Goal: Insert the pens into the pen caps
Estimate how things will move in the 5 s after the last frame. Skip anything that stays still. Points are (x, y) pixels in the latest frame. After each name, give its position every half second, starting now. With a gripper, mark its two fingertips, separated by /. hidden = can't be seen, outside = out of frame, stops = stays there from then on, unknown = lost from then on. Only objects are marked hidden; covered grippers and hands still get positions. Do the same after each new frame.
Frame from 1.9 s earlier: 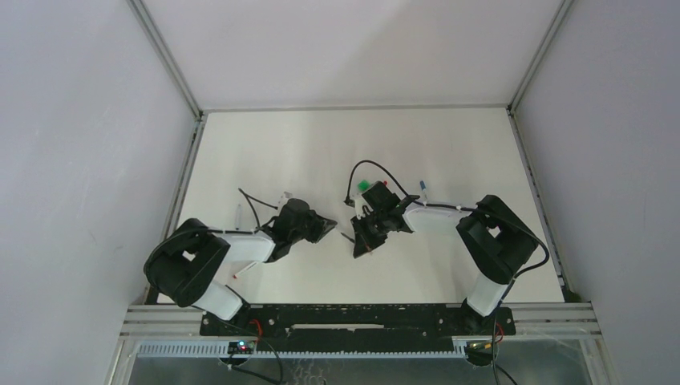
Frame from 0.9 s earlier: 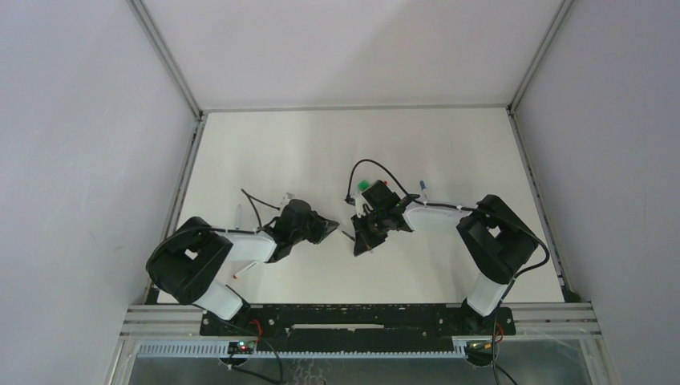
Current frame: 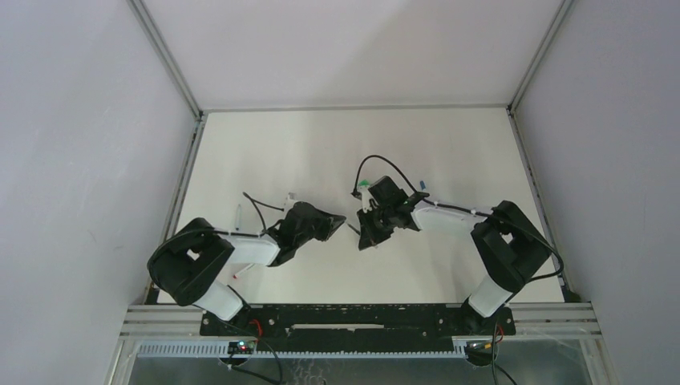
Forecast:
dark pen with orange end: (362, 235) (362, 231) (360, 231) (358, 232) (358, 232) (358, 232) (358, 232) (357, 232) (359, 231) (366, 228) (374, 224)
robot's left gripper: (344, 219)/(344, 219) (343, 214)/(343, 214) (339, 216)/(339, 216) (339, 217)/(339, 217) (337, 217)/(337, 217) (337, 217)/(337, 217) (337, 217)/(337, 217) (337, 217)/(337, 217) (339, 220)/(339, 220) (347, 217)/(347, 217) (355, 210)/(355, 210)
robot's right gripper: (362, 245)/(363, 245) (362, 241)/(363, 240) (360, 242)/(360, 242) (359, 243)/(360, 243) (358, 243)/(359, 242) (358, 243)/(359, 243) (358, 243)/(359, 242) (358, 243)/(358, 242) (360, 243)/(360, 243) (366, 241)/(367, 240) (374, 234)/(375, 234)

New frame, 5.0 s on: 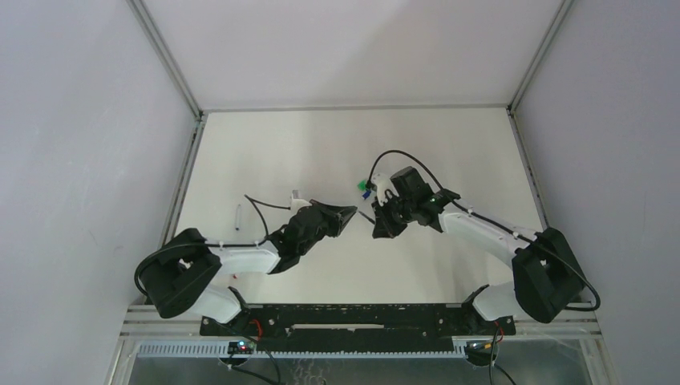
dark pen with orange end: (375, 223) (382, 220) (385, 218) (381, 212) (385, 210) (390, 212) (395, 214) stops
clear pen cap: hidden hidden hidden (356, 191) (360, 191) (364, 193) (368, 196) stops
robot's left gripper: (356, 210)/(356, 210) (361, 204)/(361, 204) (362, 201)/(362, 200) (370, 210)/(371, 206) (357, 209)/(363, 202) (345, 195)/(353, 201) (354, 186)/(362, 199) (351, 180)/(356, 195) (359, 183)/(363, 193) (361, 186)/(365, 192) (366, 192)/(367, 193)
robot's right gripper: (375, 234)/(375, 233) (380, 229)/(380, 228) (379, 227)/(380, 226) (370, 218)/(370, 217) (373, 213)/(373, 212) (380, 219)/(380, 218) (381, 223)/(381, 223) stops

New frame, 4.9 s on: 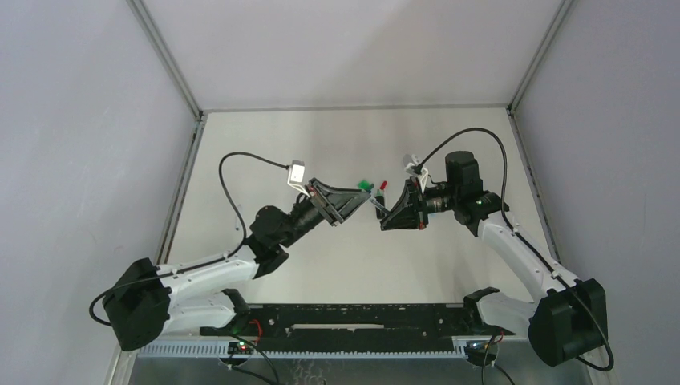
dark pen with orange end: (395, 214) (398, 215) (401, 216) (406, 213) (422, 197) (446, 183) (444, 194) (439, 200) stops
clear pen cap: (370, 197) (373, 196) (375, 196) (383, 193) (409, 182) (441, 172) (439, 183) (433, 188) (431, 188) (431, 188) hidden
robot's left gripper: (365, 192)/(367, 194) (371, 189)/(371, 189) (386, 187)/(386, 187) (363, 196)/(373, 200) (311, 212)/(328, 219) (307, 226)/(325, 231) (309, 227)/(326, 231) (312, 225)/(329, 230) (307, 214)/(329, 220) (303, 187)/(330, 193) (290, 185)/(317, 188)
robot's right gripper: (381, 224)/(381, 224) (384, 220)/(384, 220) (390, 222)/(390, 221) (387, 218)/(387, 217) (416, 195)/(416, 194) (449, 193)/(449, 193) (444, 203)/(447, 202) (441, 200)/(448, 199) (435, 174)/(449, 164) (415, 186)/(423, 171) (403, 200)/(409, 184)

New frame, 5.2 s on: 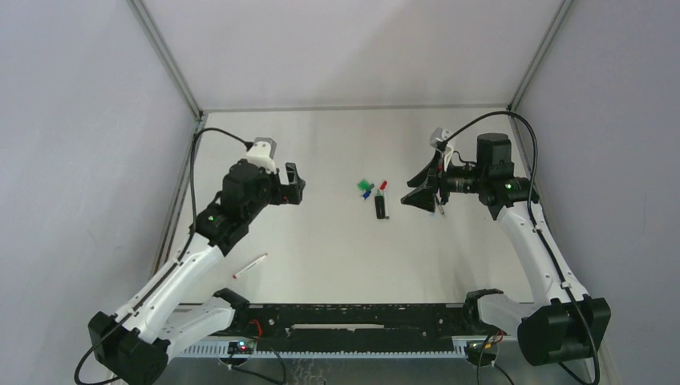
white pen with dark tip: hidden (238, 217) (238, 217) (238, 217) (238, 217) (238, 217) (239, 216) (245, 213) (279, 190) (321, 198) (354, 203)
robot's left gripper: (272, 179)/(303, 181) (234, 182)/(264, 182) (225, 198)/(250, 197) (223, 211)/(240, 210) (230, 219)/(241, 217) (235, 223)/(241, 222) (239, 222)/(241, 222) (243, 221)/(243, 221) (281, 194)/(281, 194) (333, 210)/(333, 210) (356, 206)/(356, 206)
robot's right gripper: (402, 200)/(408, 184) (401, 200)/(407, 185) (396, 205)/(402, 189) (394, 206)/(400, 190) (392, 208)/(398, 192) (392, 209)/(397, 192) (392, 209)/(397, 192) (392, 209)/(397, 192) (391, 211)/(395, 194) (392, 219)/(392, 202) (383, 226)/(382, 209)

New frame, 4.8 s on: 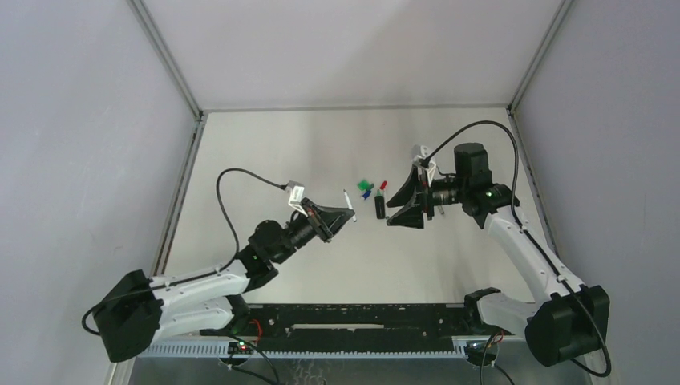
white pen with dark tip: (350, 205) (359, 203) (366, 205) (371, 212) (376, 226) (379, 227) (379, 220) (379, 217) (379, 216) (383, 214) (391, 204)
robot's left gripper: (351, 210)/(351, 210) (364, 209)/(364, 209) (369, 210)/(369, 210) (368, 207)/(373, 210) (357, 203)/(366, 210) (368, 210)/(369, 211) (372, 206)/(372, 206) (371, 202)/(371, 202) (372, 202)/(372, 202) (349, 202)/(358, 206) (347, 197)/(365, 202)
robot's right gripper: (387, 222)/(387, 205) (375, 226)/(376, 211) (372, 218)/(374, 211) (372, 216)/(372, 216) (375, 229)/(375, 229) (376, 231)/(376, 231) (377, 234)/(375, 225) (373, 226)/(373, 221) (372, 220)/(372, 218) (378, 222)/(378, 220) (389, 211)/(389, 209)

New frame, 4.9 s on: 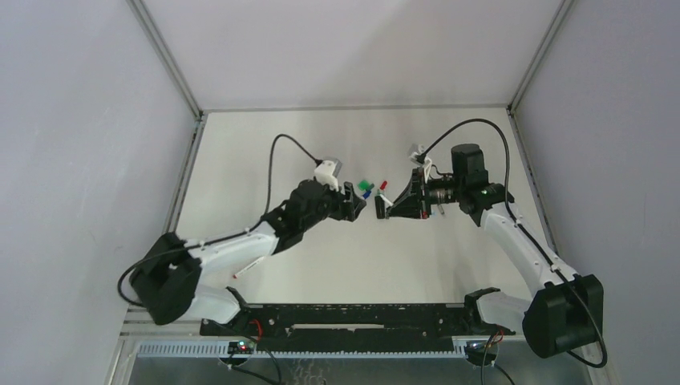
blue pen cap: (365, 195) (365, 195) hidden hidden hidden (357, 250) (355, 248) (355, 248) (355, 245) stops
robot's left gripper: (346, 197)/(364, 202) (353, 205)/(365, 208) (359, 197)/(367, 199) (365, 196)/(369, 197) (356, 214)/(357, 214) (352, 249)/(355, 254) (339, 242)/(346, 246) (357, 264)/(357, 264) (357, 257)/(357, 257) (354, 239)/(354, 239) (344, 225)/(347, 226)

